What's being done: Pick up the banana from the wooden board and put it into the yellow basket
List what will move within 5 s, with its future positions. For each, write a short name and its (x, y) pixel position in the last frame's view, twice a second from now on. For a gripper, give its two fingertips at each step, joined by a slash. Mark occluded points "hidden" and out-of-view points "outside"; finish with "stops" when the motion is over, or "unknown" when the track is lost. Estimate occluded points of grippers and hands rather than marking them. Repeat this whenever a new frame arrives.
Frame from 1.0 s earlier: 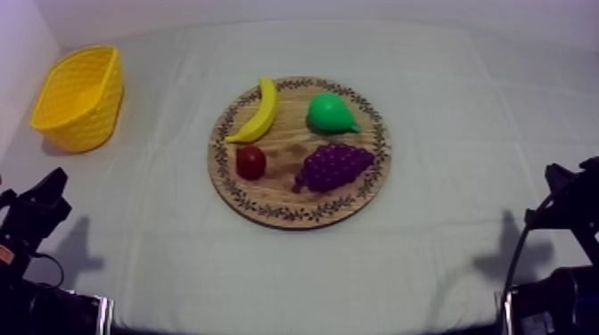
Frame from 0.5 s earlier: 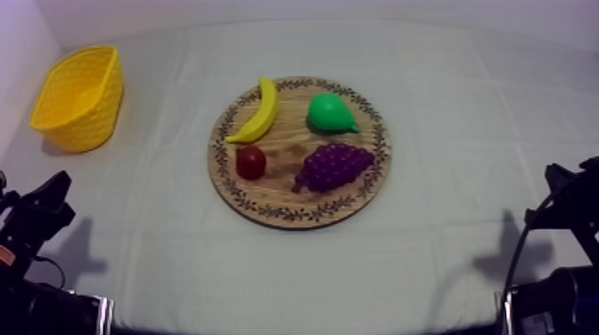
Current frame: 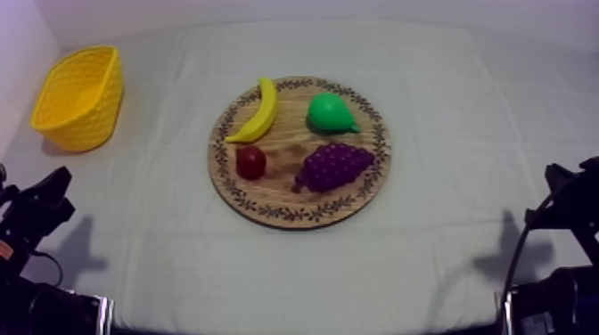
robot's left gripper: (68, 173)/(68, 173) (67, 140)/(67, 140) (71, 77)/(71, 77) (121, 46)/(121, 46) (184, 66)/(184, 66) (219, 83)/(219, 83) (209, 89)/(259, 100) (225, 85)/(280, 96) (235, 106)/(286, 118) (243, 119)/(285, 131) (249, 126)/(275, 132)

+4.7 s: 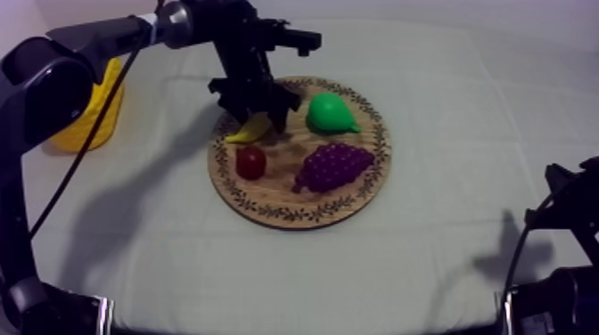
yellow banana: (259, 114) (258, 115) (245, 94) (182, 54) (103, 41) (70, 72) (75, 95) (81, 103) (84, 100) stops
robot's left gripper: (245, 123)/(281, 133) (251, 125)/(273, 130) (246, 100)/(269, 104) (178, 38)/(204, 35) (88, 47)/(111, 40) (55, 69)/(75, 61) (49, 75)/(89, 63) (33, 42)/(69, 26) (12, 57)/(19, 52) (41, 147)/(41, 147) (66, 187)/(66, 187)

